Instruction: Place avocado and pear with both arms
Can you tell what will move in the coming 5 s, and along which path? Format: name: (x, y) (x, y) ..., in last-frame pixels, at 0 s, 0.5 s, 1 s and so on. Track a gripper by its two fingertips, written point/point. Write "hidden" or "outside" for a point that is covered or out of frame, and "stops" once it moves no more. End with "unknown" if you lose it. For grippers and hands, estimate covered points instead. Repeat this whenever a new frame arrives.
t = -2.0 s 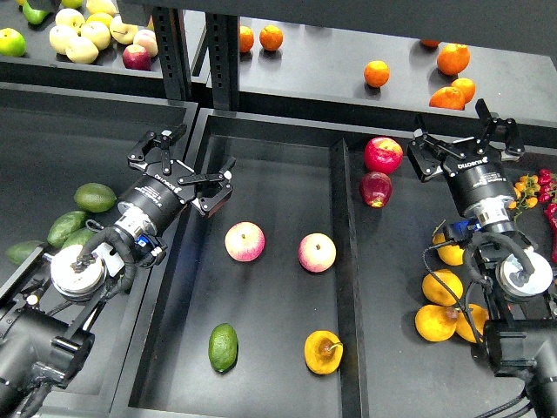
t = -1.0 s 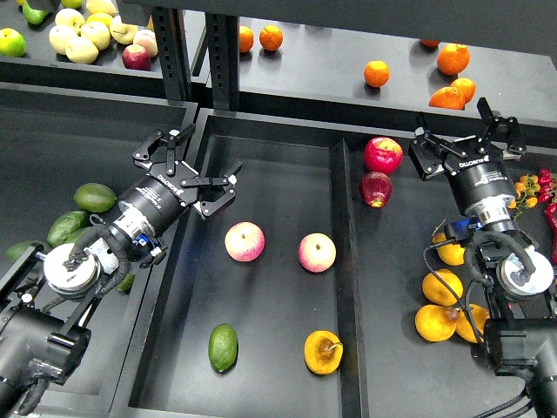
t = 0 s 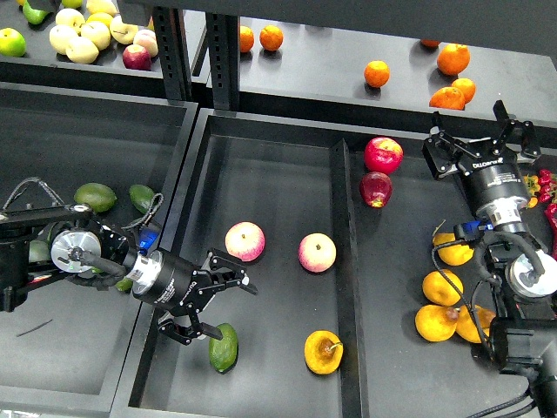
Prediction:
green avocado: (223, 347) (223, 347) (223, 347) (223, 347) (223, 349) (222, 350) (222, 348) (217, 292) (141, 258) (98, 277) (96, 298)
robot's left gripper: (247, 283)/(217, 325) (245, 315)/(206, 343) (237, 335)/(197, 357) (237, 336)/(198, 359) (238, 343)/(203, 363) (226, 347)/(200, 361) (230, 344)/(207, 357) (230, 291)/(208, 305) (152, 250)/(131, 268) (104, 266)/(81, 288) (106, 271)/(78, 300)
robot's right gripper: (494, 114)/(438, 122) (493, 115)/(438, 123) (495, 115)/(439, 122) (496, 112)/(440, 120) (497, 109)/(440, 118) (499, 105)/(442, 114) stops

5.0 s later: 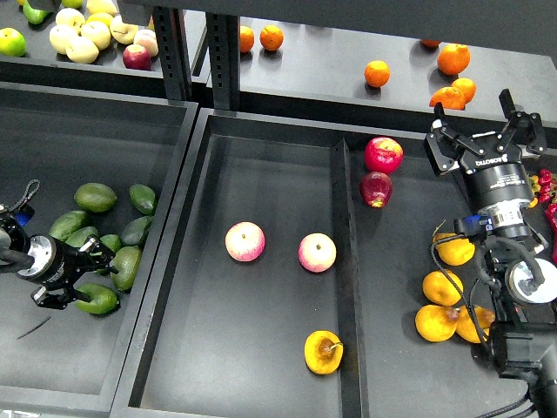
yellow pear: (323, 352) (323, 352) (323, 352) (323, 352) (323, 352) (323, 352) (323, 352) (323, 352) (323, 352) (323, 349) (321, 339)
robot's left gripper: (106, 271)/(78, 301) (133, 222)/(112, 262) (216, 160)/(232, 206) (187, 119)/(225, 159) (185, 119)/(224, 160) (189, 130)/(227, 171) (193, 132)/(230, 173) (195, 135)/(232, 176) (198, 138)/(234, 179) (196, 143)/(232, 184) (197, 144)/(233, 185)
robot's right gripper: (499, 102)/(440, 112) (497, 103)/(438, 113) (466, 112)/(412, 130) (415, 126)/(367, 154) (399, 181)/(385, 232) (416, 262)/(425, 310) (366, 311)/(387, 355) (339, 327)/(361, 370) (330, 336)/(345, 367) (331, 334)/(340, 355) (333, 310)/(340, 331)

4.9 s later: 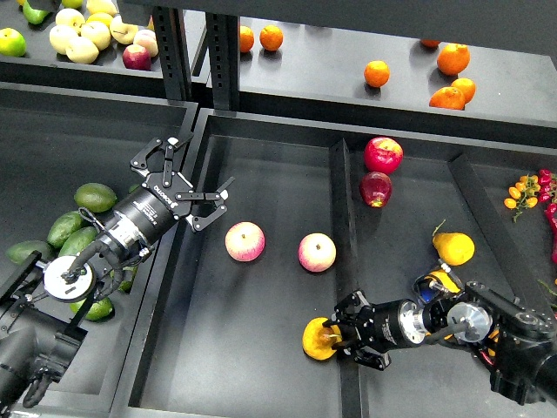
yellow pear: (321, 339) (319, 338) (319, 338) (319, 338) (319, 338) (318, 340) (317, 337) (323, 318) (363, 283) (386, 297) (392, 332)
robot's left gripper: (197, 144)/(233, 185) (198, 146)/(233, 187) (199, 149)/(234, 189) (201, 150)/(235, 191) (201, 150)/(236, 191) (202, 150)/(237, 191) (203, 151)/(238, 192) (203, 152)/(237, 193) (203, 153)/(237, 194) stops
robot's right gripper: (333, 321)/(340, 341) (348, 268)/(353, 294) (356, 269)/(367, 313) (336, 297)/(352, 341) (326, 308)/(342, 352) (319, 321)/(330, 350) (315, 334)/(321, 352) (321, 318)/(326, 335) (345, 264)/(348, 281) (388, 296)/(391, 314) (391, 327)/(394, 346)

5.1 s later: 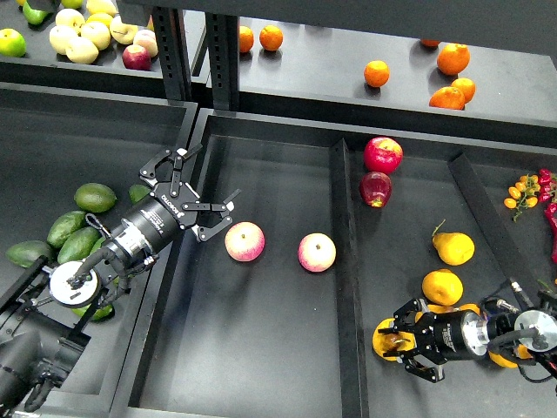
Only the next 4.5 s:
robot's left gripper: (205, 156)/(238, 197) (205, 156)/(238, 197) (205, 156)/(238, 197) (204, 153)/(238, 194) (204, 152)/(238, 192) (204, 147)/(239, 189) (192, 135)/(232, 173) (191, 166)/(231, 203) (194, 167)/(233, 205) (202, 101)/(245, 141)
robot's right gripper: (391, 328)/(395, 348) (403, 328)/(409, 359) (397, 282)/(398, 316) (399, 217)/(383, 261) (388, 181)/(353, 209) (406, 154)/(365, 170) (419, 157)/(376, 178) (407, 192)/(365, 215) (404, 223)/(361, 247) (417, 138)/(369, 165)

